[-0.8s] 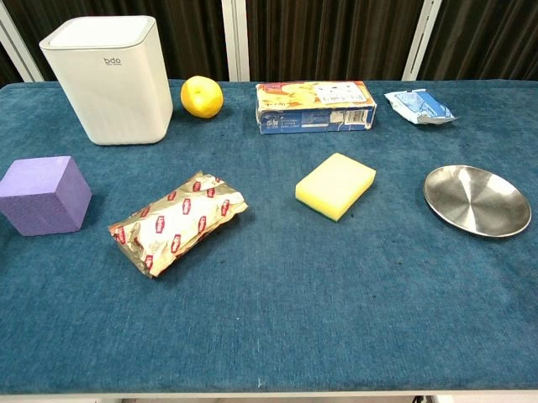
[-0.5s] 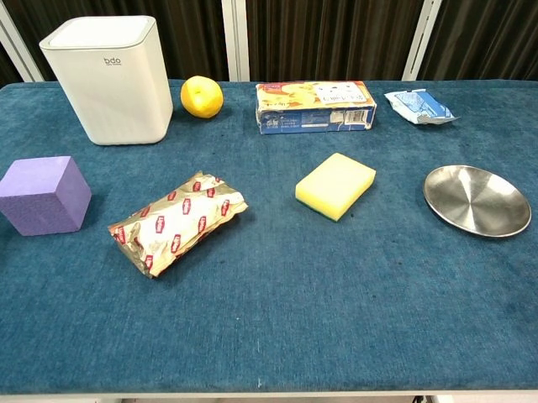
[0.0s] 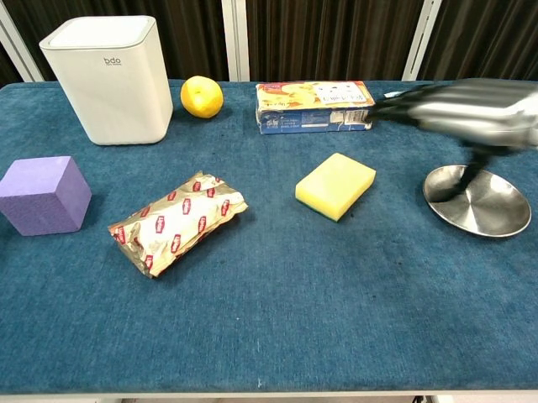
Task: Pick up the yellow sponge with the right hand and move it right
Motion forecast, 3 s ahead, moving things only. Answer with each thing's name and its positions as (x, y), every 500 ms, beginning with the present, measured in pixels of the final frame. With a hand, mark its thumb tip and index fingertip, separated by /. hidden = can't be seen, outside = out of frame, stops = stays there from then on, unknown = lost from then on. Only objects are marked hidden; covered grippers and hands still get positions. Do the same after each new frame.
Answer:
yellow sponge: (335, 186) (335, 186) (364, 164) (505, 238) (536, 267) (510, 263) (510, 263)
five-fingered robot hand: (431, 200)/(364, 121) (361, 209)/(304, 156) (357, 188)/(334, 152) (502, 251)/(491, 226) (536, 273)/(493, 249) (536, 256)/(472, 217) outside

